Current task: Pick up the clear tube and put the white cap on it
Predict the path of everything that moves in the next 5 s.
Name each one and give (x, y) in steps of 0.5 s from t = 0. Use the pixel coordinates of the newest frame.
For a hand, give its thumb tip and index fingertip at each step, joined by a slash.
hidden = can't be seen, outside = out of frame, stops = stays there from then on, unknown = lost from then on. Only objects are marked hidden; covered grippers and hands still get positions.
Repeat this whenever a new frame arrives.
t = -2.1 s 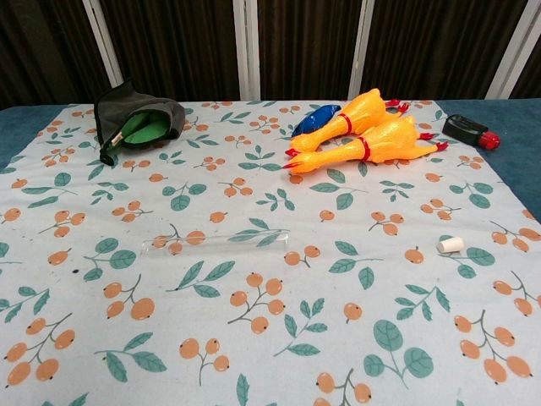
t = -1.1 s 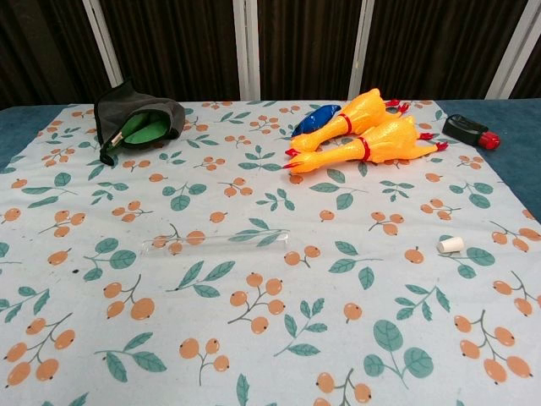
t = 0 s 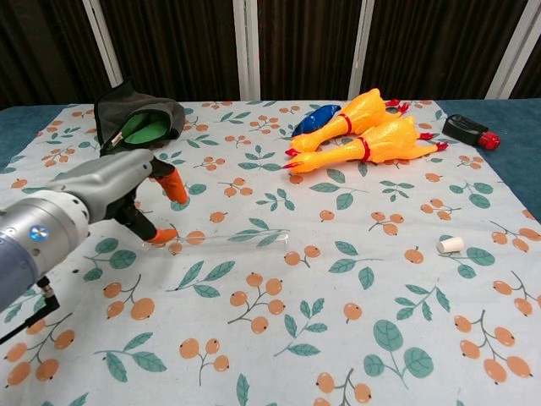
clear test tube: (216, 244) (216, 244) (216, 244) (217, 244) (209, 219) (186, 171) (158, 128) (145, 118) (138, 110) (133, 104) (130, 92)
left hand: (176, 233)/(183, 200) (204, 246)/(211, 217) (206, 251)/(211, 227) (209, 252)/(212, 235) (203, 224)/(205, 212) (176, 178)/(180, 164) (143, 139)/(148, 123) (125, 130)/(131, 113) (117, 126)/(122, 108) (111, 121)/(117, 103) (108, 109)/(114, 92)
right hand: outside outside outside outside outside outside outside outside (528, 229)/(507, 193) (469, 258)/(452, 225) (449, 255)/(436, 228)

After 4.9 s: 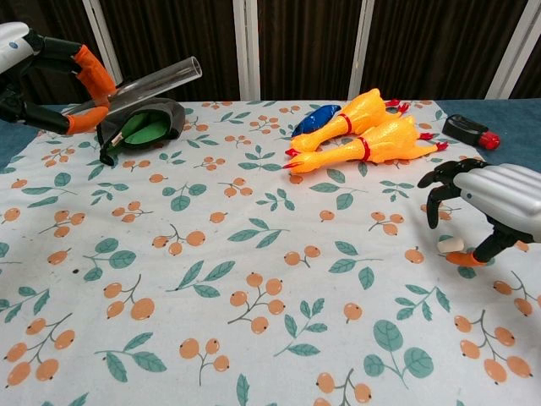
clear test tube: (129, 92) (131, 91) (133, 94) (148, 97) (182, 98) (216, 107) (243, 120) (252, 123) (254, 129) (257, 130) (256, 133)
white cap: (451, 245) (451, 245) (451, 246) (453, 224) (457, 165) (444, 118) (410, 79) (369, 93) (368, 80) (362, 79) (353, 83)
left hand: (107, 109)/(113, 92) (109, 107)/(115, 90) (111, 109)/(117, 92) (129, 111)/(134, 94) (168, 110)/(172, 95) (203, 117)/(207, 103) (232, 129)/(234, 116) (243, 132)/(243, 119) (245, 138)/(245, 125) (250, 140)/(249, 128) (250, 142)/(249, 131)
right hand: (447, 256)/(433, 227) (457, 252)/(447, 232) (459, 254)/(451, 237) (459, 232)/(454, 215) (462, 176)/(459, 157) (449, 128)/(448, 109) (415, 91)/(413, 69) (375, 104)/(370, 84) (374, 90)/(369, 72) (367, 90)/(365, 70) (359, 94)/(357, 73)

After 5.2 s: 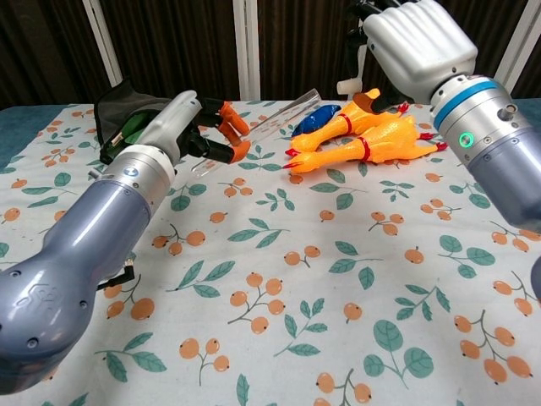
clear test tube: (254, 134) (255, 138) (261, 137) (265, 138) (268, 139) (273, 139) (277, 141) (282, 141) (285, 140) (281, 143) (266, 161)
white cap: (349, 86) (343, 92) (343, 94) (344, 95) (345, 96) (344, 98) (345, 100) (346, 103) (350, 103) (347, 112) (331, 145)
left hand: (249, 143)/(248, 133) (249, 147)/(248, 137) (255, 147)/(253, 137) (259, 147)/(257, 137) (262, 147)/(260, 138) (268, 147)/(265, 138) (272, 150)/(269, 140) (277, 150)/(274, 141) (279, 148)/(277, 139) (275, 150)/(272, 141) (259, 165)/(258, 155)
right hand: (355, 97)/(353, 76) (348, 102)/(345, 82) (348, 105)/(345, 84) (349, 106)/(346, 85) (350, 107)/(347, 86) (350, 108)/(347, 88) (351, 110)/(347, 90) (353, 111)/(347, 92) (353, 114)/(339, 77) (361, 118)/(335, 49) (380, 119)/(354, 41)

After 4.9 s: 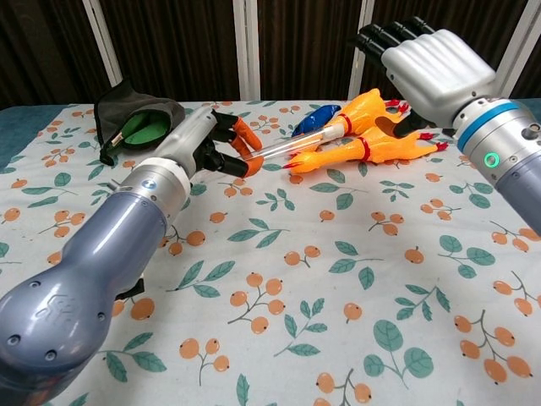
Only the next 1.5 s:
clear test tube: (269, 152) (254, 194) (229, 212) (229, 226)
white cap: (334, 132) (320, 200) (297, 211) (298, 218)
left hand: (261, 158)/(260, 148) (250, 193)/(250, 184) (224, 214)/(225, 198) (188, 205)/(192, 159)
right hand: (377, 121)/(350, 42) (394, 113)/(368, 36) (399, 110)/(376, 31) (407, 113)/(385, 27)

